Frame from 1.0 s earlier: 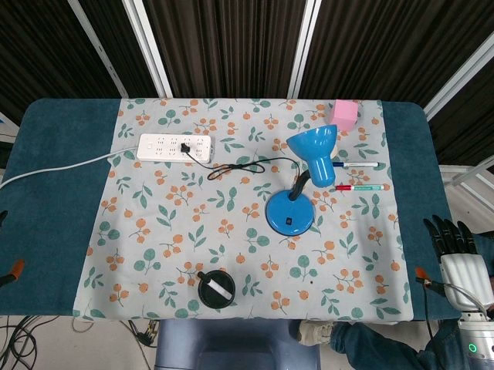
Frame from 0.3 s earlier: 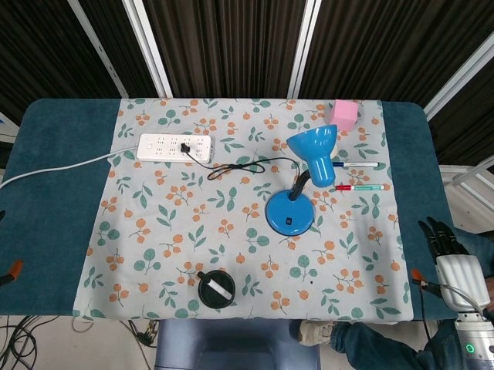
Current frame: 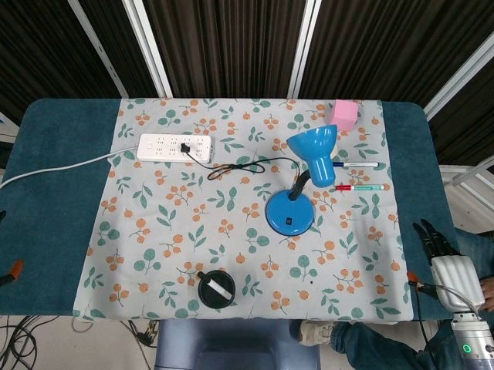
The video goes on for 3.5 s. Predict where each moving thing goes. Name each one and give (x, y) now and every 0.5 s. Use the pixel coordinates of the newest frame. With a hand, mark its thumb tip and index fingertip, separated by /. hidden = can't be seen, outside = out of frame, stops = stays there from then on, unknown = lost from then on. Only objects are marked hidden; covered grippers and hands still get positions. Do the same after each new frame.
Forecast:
right robot hand: (408, 272)/(414, 224) (370, 262)/(361, 224) (319, 255)/(303, 224) (309, 251)/(292, 222) (304, 249)/(287, 221) (303, 248)/(286, 220) (312, 242)/(298, 211) (351, 249)/(342, 210)

